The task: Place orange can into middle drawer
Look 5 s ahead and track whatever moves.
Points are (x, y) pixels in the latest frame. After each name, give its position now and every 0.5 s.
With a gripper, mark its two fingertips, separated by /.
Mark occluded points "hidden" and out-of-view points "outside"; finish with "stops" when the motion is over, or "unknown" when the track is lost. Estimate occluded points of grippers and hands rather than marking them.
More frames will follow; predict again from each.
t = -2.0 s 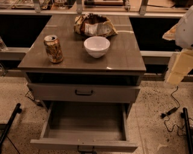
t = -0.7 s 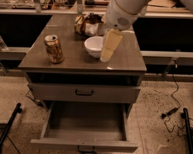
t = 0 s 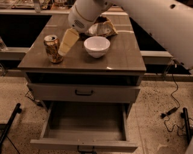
orange can: (53, 49) (53, 49) (53, 49) (53, 49) (51, 49) (54, 50) (68, 55) (71, 59) (80, 73) (85, 78) (91, 82)
robot gripper: (61, 54)/(72, 19) (49, 52)/(63, 21) (41, 53)/(56, 24) (38, 53)/(51, 29) (40, 50)/(48, 34) (46, 50)/(51, 38) (62, 57)/(65, 42) (64, 61)/(67, 46) (74, 75)/(78, 60) (79, 80)/(82, 65) (84, 84)/(88, 69)

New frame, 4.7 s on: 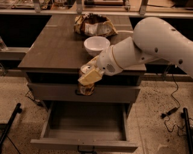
orange can: (87, 80) (93, 82) (103, 85) (112, 90) (116, 99) (116, 105) (115, 110) (117, 114) (116, 118) (115, 118) (113, 121)
robot gripper: (80, 82)/(84, 67) (86, 85)/(90, 70) (97, 88)/(101, 74) (106, 93)/(111, 79) (110, 101)/(115, 88) (110, 106)/(114, 93) (109, 112)/(114, 99) (112, 116)/(117, 103) (110, 121)/(115, 109) (109, 121)/(114, 109) (107, 124)/(112, 112)

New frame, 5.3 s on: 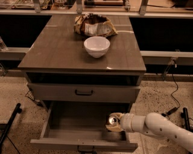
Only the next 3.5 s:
orange can: (111, 123) (108, 125) (106, 126) (109, 130) (111, 133) (114, 134) (116, 134) (116, 134)
robot gripper: (106, 127)/(110, 115) (103, 129)/(107, 117) (101, 131)/(104, 119) (100, 135)/(106, 115) (99, 139)/(108, 111) (103, 138)/(112, 110) (107, 138)/(116, 108) (112, 137)/(120, 107)

